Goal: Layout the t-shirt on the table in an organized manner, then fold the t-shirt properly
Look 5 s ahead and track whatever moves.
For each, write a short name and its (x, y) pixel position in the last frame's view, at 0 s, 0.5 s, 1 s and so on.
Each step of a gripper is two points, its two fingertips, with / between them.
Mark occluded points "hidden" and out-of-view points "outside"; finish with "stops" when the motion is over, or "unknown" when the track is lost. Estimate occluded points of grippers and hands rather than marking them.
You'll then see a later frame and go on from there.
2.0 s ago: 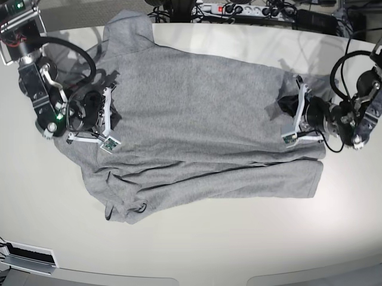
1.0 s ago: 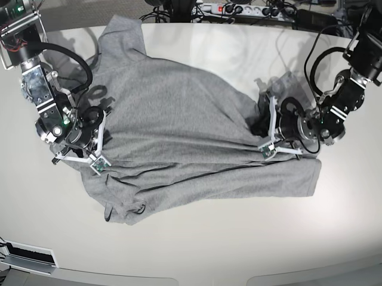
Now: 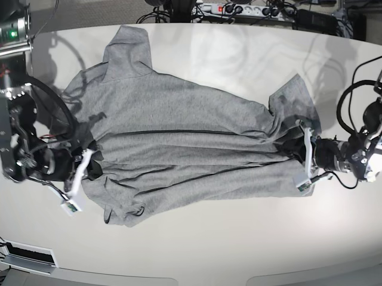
grey t-shirt: (175, 133) (175, 133) (175, 133) (175, 133) (175, 133) (176, 132) (179, 124) (183, 117) (185, 110) (188, 96) (189, 89)
robot's left gripper: (290, 147)/(290, 147) (302, 125)/(301, 125) (329, 131)/(329, 131) (327, 106)/(327, 106) (332, 104)/(320, 106) (309, 99)/(298, 102) (326, 102)/(326, 102) (342, 105)/(342, 105) (343, 79)/(343, 78) (348, 57)/(348, 56) (349, 50)/(348, 49)
robot's right gripper: (100, 171)/(99, 172) (80, 117)/(80, 117) (73, 83)/(67, 83) (89, 77)/(77, 74) (120, 73)/(107, 72) (120, 73)/(108, 72) (100, 66)/(99, 66) (100, 56)/(99, 57) (91, 45)/(89, 46) (83, 22)/(82, 23) (85, 17)/(84, 18)

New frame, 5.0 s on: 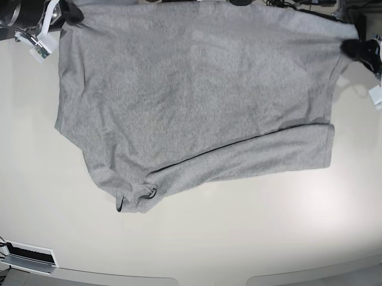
grey t-shirt: (189, 89) (187, 99) (186, 109) (185, 116) stops
robot's left gripper: (349, 50)/(348, 49) (334, 75)/(334, 74) (341, 79)/(340, 78) (345, 90)/(344, 90) (346, 98)/(346, 98) (357, 107)/(341, 97) (350, 103)/(334, 93) stops
robot's right gripper: (85, 17)/(84, 18) (84, 43)/(83, 45) (76, 67)/(74, 68) (74, 88)/(73, 89) (74, 94)/(73, 95) (81, 87)/(64, 100) (93, 67)/(75, 74) (94, 63)/(78, 67) (97, 67)/(96, 67) (91, 59)/(72, 63) (102, 55)/(86, 60)

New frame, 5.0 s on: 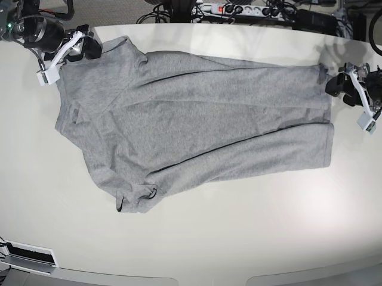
robot's left gripper: (350, 100)/(333, 91) (349, 100)/(333, 91) (345, 99)/(329, 90) (344, 98)/(328, 89) (344, 97)/(328, 89) (344, 97)/(328, 89) (344, 95)/(328, 86) (347, 95)/(331, 86) (347, 96)/(331, 86) (344, 89)/(331, 74) (347, 105)/(335, 84)
robot's right gripper: (102, 55)/(86, 60) (87, 60)/(70, 62) (84, 67)/(74, 68) (92, 73)/(90, 74) (95, 104)/(93, 105) (96, 122)/(95, 122) (89, 125)/(87, 125) (74, 136)/(73, 136) (67, 137)/(50, 133) (88, 103)/(74, 114) (84, 61)/(71, 77)

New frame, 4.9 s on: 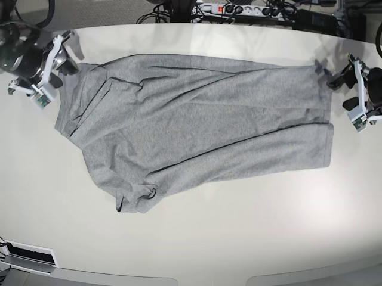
grey t-shirt: (184, 120) (184, 120) (184, 120) (184, 120) (184, 120) (184, 120) (184, 120) (185, 119) (186, 115) (184, 102) (190, 82)
robot's left gripper: (348, 104)/(335, 85) (339, 85)/(332, 61) (334, 80)/(328, 56) (334, 80)/(328, 56) (334, 81)/(330, 61) (338, 99)/(333, 76) (333, 96)/(330, 74) (325, 92)/(325, 76) (337, 87)/(338, 85) (343, 85)/(343, 82) (352, 61)/(352, 59)
robot's right gripper: (82, 69)/(68, 82) (92, 57)/(83, 75) (87, 60)/(77, 76) (86, 71)/(82, 76) (84, 73)/(83, 75) (86, 73)/(84, 75) (87, 70)/(86, 72) (90, 69)/(89, 71) (86, 66)/(85, 68) (76, 39)/(75, 42) (69, 33)/(68, 35)

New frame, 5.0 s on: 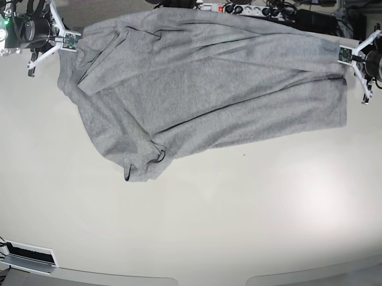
grey t-shirt: (190, 82) (191, 81) (192, 80) (192, 81) (193, 86) (194, 88) stops
robot's left gripper: (352, 61)/(352, 59) (354, 87)/(354, 61) (350, 119)/(343, 96) (331, 110)/(331, 109) (335, 129)/(335, 128) (336, 131)/(334, 124) (340, 136)/(340, 136) (354, 166)/(354, 166) (361, 177)/(355, 169) (381, 169)/(372, 170) (362, 143)/(354, 147)
robot's right gripper: (69, 33)/(68, 35) (85, 25)/(77, 46) (100, 30)/(91, 52) (109, 30)/(99, 51) (109, 30)/(99, 51) (109, 30)/(99, 51) (109, 30)/(99, 51) (110, 30)/(100, 52) (110, 30)/(100, 52) (112, 30)/(103, 52) (113, 32)/(103, 53)

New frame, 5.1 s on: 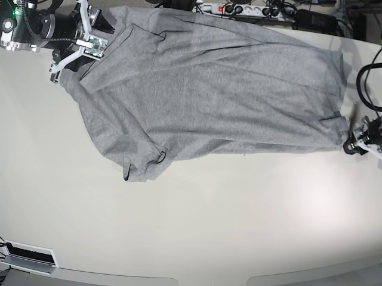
grey t-shirt: (195, 89) (195, 89) (195, 89) (195, 89) (195, 89) (195, 90) (196, 99) (199, 131) (193, 133) (193, 131) (190, 125)
robot's left gripper: (357, 141)/(349, 145) (333, 138)/(329, 139) (334, 140)/(333, 141) (333, 140)/(332, 141) (333, 140)/(332, 141) (331, 141)/(330, 141) (340, 164)/(339, 164) (349, 207)/(348, 208) (335, 187)/(334, 187) (349, 177)/(348, 178) (344, 155)/(343, 156)
robot's right gripper: (113, 32)/(103, 53) (113, 32)/(103, 53) (112, 123)/(92, 139) (109, 171)/(91, 173) (112, 156)/(100, 152) (116, 150)/(112, 150) (109, 172)/(108, 172) (99, 211)/(98, 211) (101, 197)/(100, 197) (80, 184)/(79, 184) (93, 156)/(92, 156)

